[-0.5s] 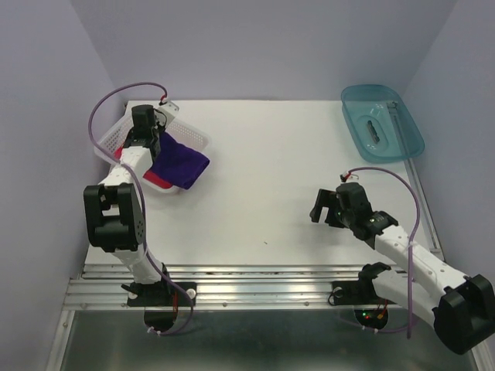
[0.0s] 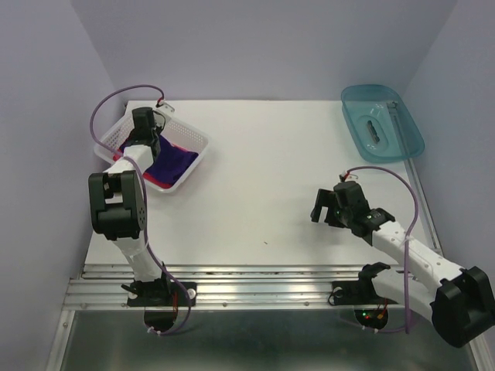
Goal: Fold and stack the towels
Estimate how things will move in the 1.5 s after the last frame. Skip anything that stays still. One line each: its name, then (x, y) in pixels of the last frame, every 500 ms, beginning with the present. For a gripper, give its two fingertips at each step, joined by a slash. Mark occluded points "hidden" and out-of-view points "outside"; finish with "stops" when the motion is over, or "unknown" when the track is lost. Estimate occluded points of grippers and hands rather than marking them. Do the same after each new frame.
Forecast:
robot's left gripper: (137, 134)/(137, 134) (129, 129)/(129, 129) (114, 111)/(138, 121) (126, 73)/(158, 71)
robot's right gripper: (313, 213)/(336, 218) (313, 214)/(337, 219) (313, 213)/(337, 218) (319, 198)/(342, 206)

